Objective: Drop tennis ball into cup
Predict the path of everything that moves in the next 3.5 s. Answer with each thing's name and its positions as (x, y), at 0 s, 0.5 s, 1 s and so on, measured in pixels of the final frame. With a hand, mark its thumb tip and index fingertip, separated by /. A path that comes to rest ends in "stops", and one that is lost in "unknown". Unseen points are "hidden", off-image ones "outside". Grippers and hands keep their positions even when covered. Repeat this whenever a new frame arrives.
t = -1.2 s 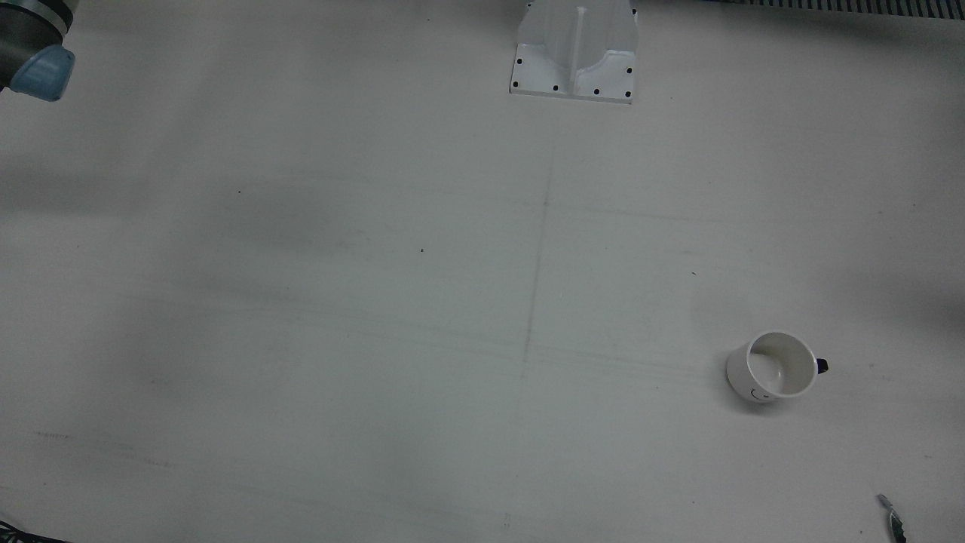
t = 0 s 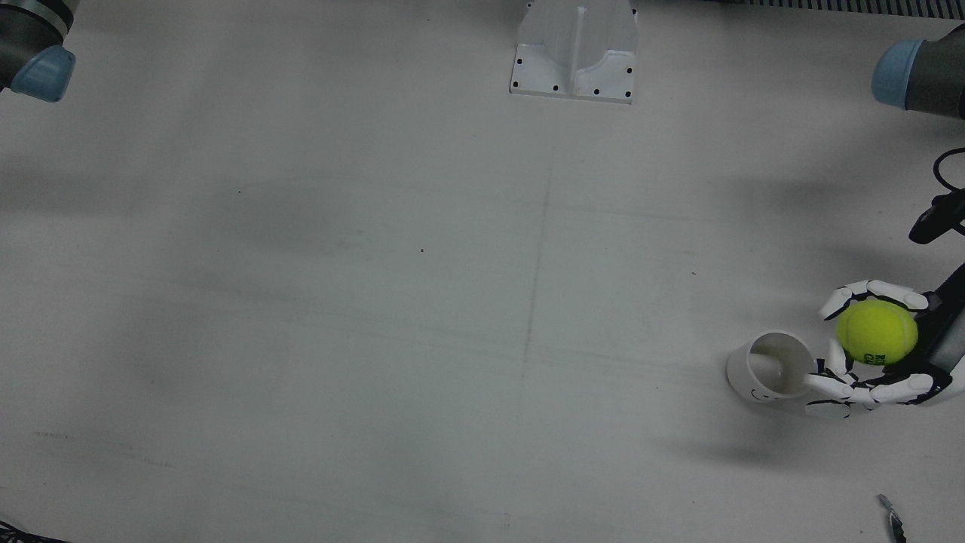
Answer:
yellow tennis ball: (878, 332) (862, 333) (847, 334) (828, 339) (802, 353) (775, 366) stops
five-fingered robot hand: (823, 315)/(808, 380) (811, 311)/(803, 378) (800, 307)/(798, 376) (796, 307)/(807, 391) (810, 315)/(846, 445) (825, 323)/(885, 499) outside outside

